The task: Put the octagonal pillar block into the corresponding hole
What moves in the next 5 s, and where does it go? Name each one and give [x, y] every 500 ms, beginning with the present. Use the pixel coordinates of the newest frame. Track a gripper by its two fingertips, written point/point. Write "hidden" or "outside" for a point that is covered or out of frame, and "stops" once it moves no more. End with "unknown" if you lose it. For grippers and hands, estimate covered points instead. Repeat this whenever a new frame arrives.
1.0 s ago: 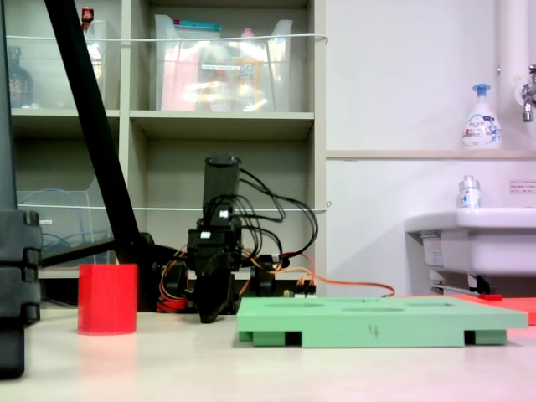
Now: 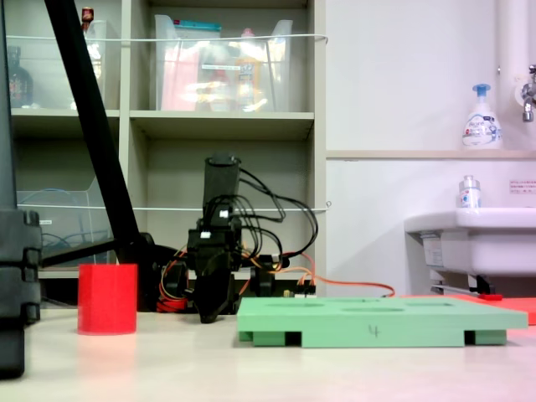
red octagonal pillar block: [107, 299] [107, 299] [107, 299] [107, 299] [107, 299] [107, 299] [107, 299] [109, 298] [111, 297] [113, 296] [140, 264]
black robot gripper: [206, 320]/[209, 322] [206, 320]/[210, 322] [198, 309]/[210, 315] [157, 265]/[204, 283] [118, 189]/[184, 232] [89, 198]/[169, 246] [63, 227]/[155, 277] [59, 248]/[149, 290] [68, 263]/[150, 293] [78, 279]/[150, 295] [113, 244]/[179, 261]

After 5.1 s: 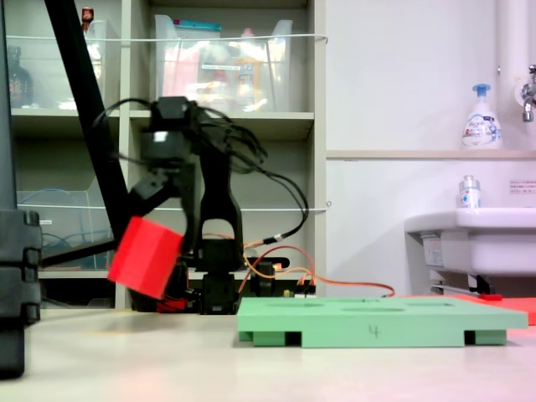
red octagonal pillar block: [145, 257] [230, 255] [275, 263] [290, 267] [297, 273] [299, 277] [300, 281] [295, 293] stops
black robot gripper: [120, 237]/[185, 255] [204, 239]/[269, 248] [249, 245]/[314, 254] [262, 254]/[329, 259] [268, 260]/[336, 265] [269, 264]/[336, 271] [270, 267]/[337, 276] [250, 263]/[330, 289] [235, 198]/[312, 225] [222, 164]/[233, 171] [210, 318]/[214, 320]

